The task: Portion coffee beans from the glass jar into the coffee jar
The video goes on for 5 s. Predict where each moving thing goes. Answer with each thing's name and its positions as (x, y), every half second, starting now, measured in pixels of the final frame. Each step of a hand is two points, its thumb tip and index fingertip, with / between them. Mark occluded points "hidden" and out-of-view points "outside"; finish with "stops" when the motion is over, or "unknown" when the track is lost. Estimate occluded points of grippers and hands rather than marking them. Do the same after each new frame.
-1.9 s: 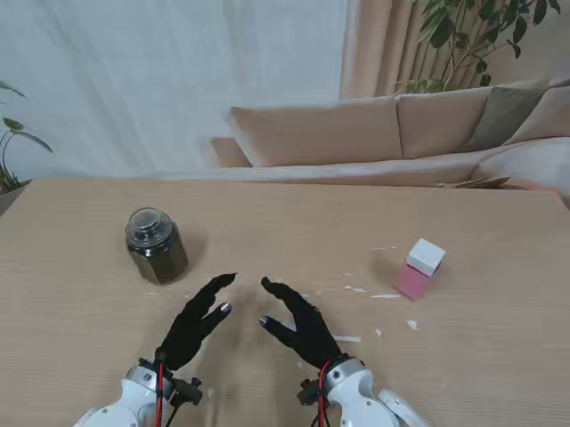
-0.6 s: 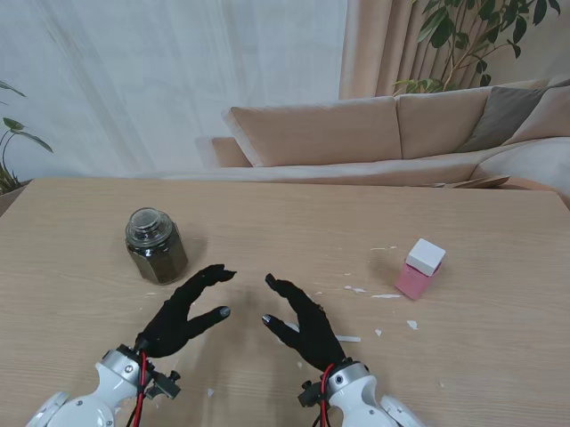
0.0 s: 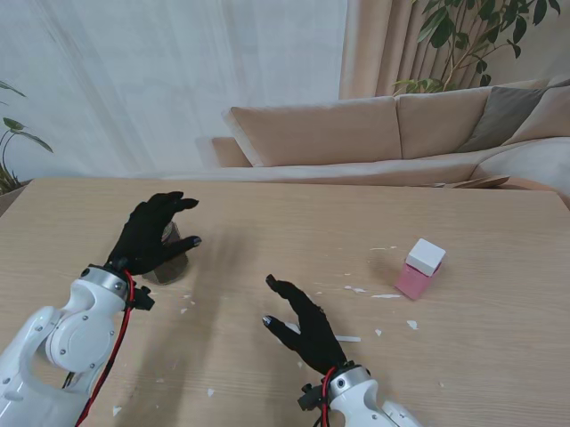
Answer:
glass jar of coffee beans: (157, 249) (157, 249) (157, 249) (162, 250) (183, 254) (213, 263) (229, 268) (238, 269) stops
clear glass lid: (148, 225) (148, 225) (149, 226) (154, 228) (175, 232) (209, 240) (227, 244) (236, 245) stops
left robot hand: (199, 240)/(197, 202) (164, 225)/(161, 190) (158, 235)/(159, 206) (162, 235)/(167, 207) (183, 239)/(190, 212) (216, 251)/(225, 222) (234, 255)/(245, 227) (245, 255)/(255, 228) (240, 260)/(253, 231) stops

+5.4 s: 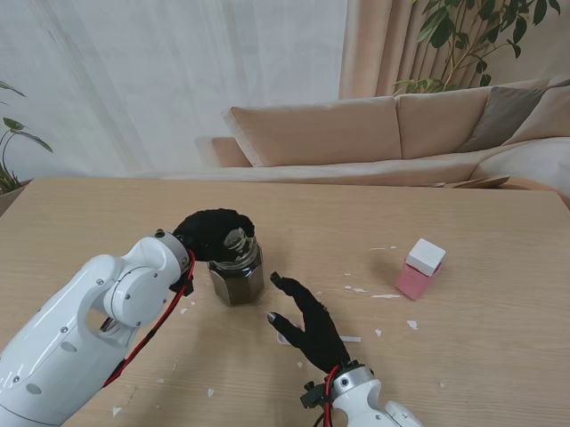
clear glass lid: (233, 242) (217, 239) (196, 235) (174, 232) (147, 249) (145, 264) (145, 268) stops
left robot hand: (239, 254)/(252, 233) (223, 251)/(235, 229) (202, 246)/(212, 224) (181, 242)/(190, 219) (156, 257)/(162, 236) (154, 273)/(159, 254) (154, 277)/(159, 259) (162, 270)/(163, 246) (169, 261)/(166, 233) (179, 272)/(178, 237) (179, 301)/(181, 262)
right robot hand: (270, 317)/(273, 275) (270, 317)/(273, 275) (270, 317)/(273, 275) (270, 317)/(273, 275) (269, 317)/(273, 275) (268, 317)/(272, 276) (268, 317)/(272, 276) (268, 316)/(272, 275) (268, 316)/(272, 274) (270, 305)/(274, 264) (289, 286)/(291, 246)

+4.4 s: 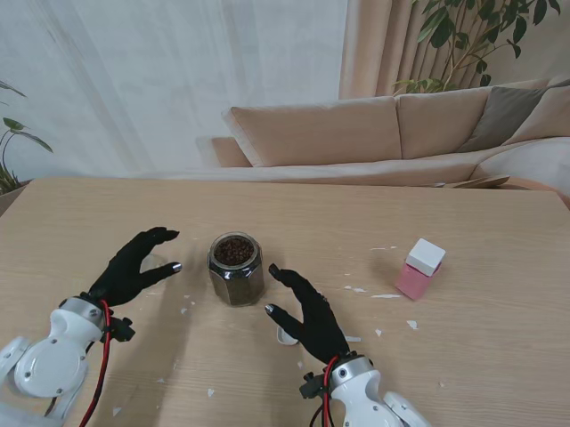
pink square jar: (417, 277) (417, 277) (417, 277) (417, 277) (417, 277) (417, 277) (417, 282) (408, 279) (366, 272) (298, 285) (255, 299)
white square cap: (426, 256) (426, 256) (426, 256) (426, 256) (425, 256) (425, 257) (424, 262) (416, 260) (378, 255) (318, 266) (277, 279)
left robot hand: (179, 267)/(177, 233) (179, 297)/(180, 258) (188, 308)/(190, 269) (198, 316)/(201, 276) (204, 328)/(209, 286) (207, 330)/(211, 289) (207, 330)/(211, 289) (206, 328)/(210, 287) (209, 324)/(214, 283) (217, 320)/(223, 270) (229, 325)/(235, 263)
right robot hand: (267, 308)/(272, 267) (286, 289)/(288, 249) (339, 272)/(338, 235) (400, 256)/(395, 222) (409, 265)/(406, 233) (408, 272)/(401, 239) (414, 277)/(402, 255) (406, 275)/(396, 254) (371, 270)/(356, 246) (310, 284)/(292, 257) (270, 299)/(249, 273)

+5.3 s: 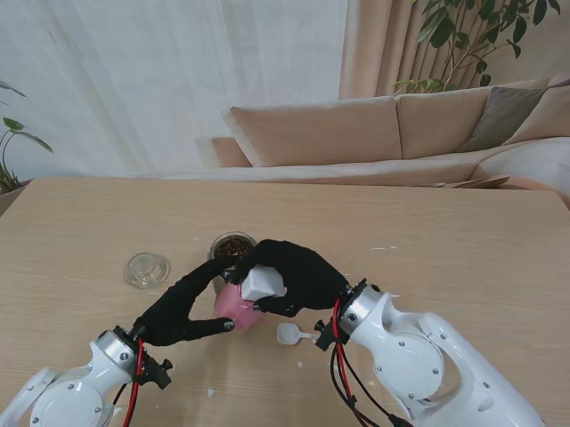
pink square jar: (240, 305) (234, 301) (229, 297) (224, 294) (224, 295) (225, 297) (226, 299) (226, 297) (225, 296) stops
white square cap: (263, 284) (255, 282) (247, 281) (241, 279) (239, 276) (239, 276) (240, 276) (238, 275) stops
left robot hand: (232, 325)/(237, 260) (234, 322)/(232, 261) (235, 319)/(228, 263) (235, 317)/(224, 265) stops
right robot hand: (256, 305)/(233, 278) (247, 308)/(222, 271) (238, 311)/(210, 263) (233, 311)/(206, 253) (241, 298)/(228, 237) (241, 292)/(222, 254) (244, 290)/(215, 269) (241, 294)/(216, 258) (241, 296)/(214, 254) (250, 291)/(207, 260) (248, 297)/(206, 251)

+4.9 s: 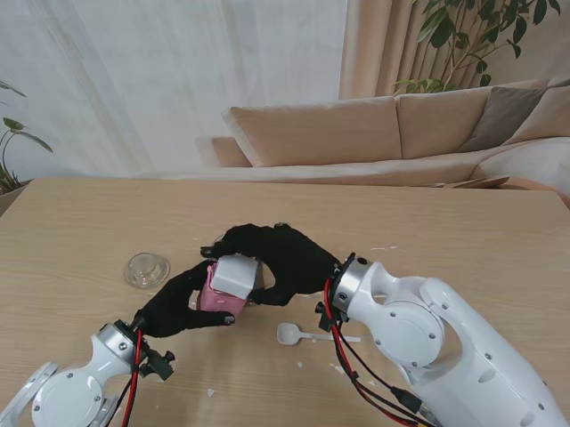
right robot hand: (249, 297)/(203, 252) (240, 298)/(221, 245) (238, 297)/(224, 248) (245, 293)/(213, 253) (243, 295)/(222, 236) (236, 296)/(226, 242) (242, 291)/(213, 253) (255, 280)/(206, 253) (246, 285)/(221, 247) (233, 296)/(226, 248) (245, 289)/(206, 255)

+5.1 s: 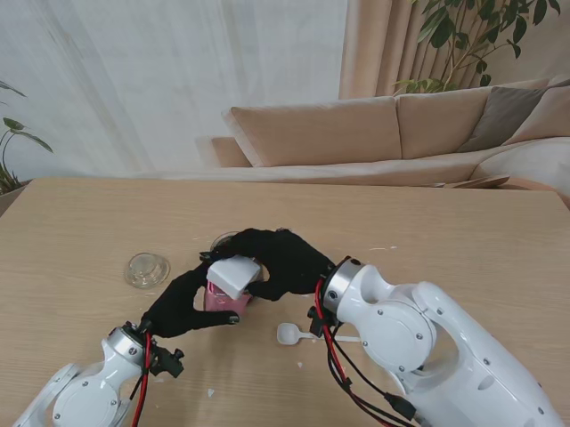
white square cap: (233, 276) (237, 278) (236, 276) (238, 274) (240, 275) (243, 275) (251, 267) (309, 276) (381, 291) (425, 305) (430, 319)
left robot hand: (237, 318)/(224, 262) (239, 321)/(224, 263) (239, 321)/(224, 263) (240, 321)/(225, 263) (241, 322)/(226, 263) (241, 322)/(226, 263) (241, 321)/(226, 263) (239, 325)/(224, 267) (236, 330)/(222, 271) stops
right robot hand: (248, 287)/(202, 256) (261, 276)/(206, 254) (246, 289)/(223, 234) (230, 294)/(234, 242) (235, 297)/(225, 249) (241, 298)/(220, 253) (249, 291)/(231, 244) (304, 298)/(294, 255) (373, 309)/(372, 270) (416, 323)/(420, 285) (423, 337)/(426, 301)

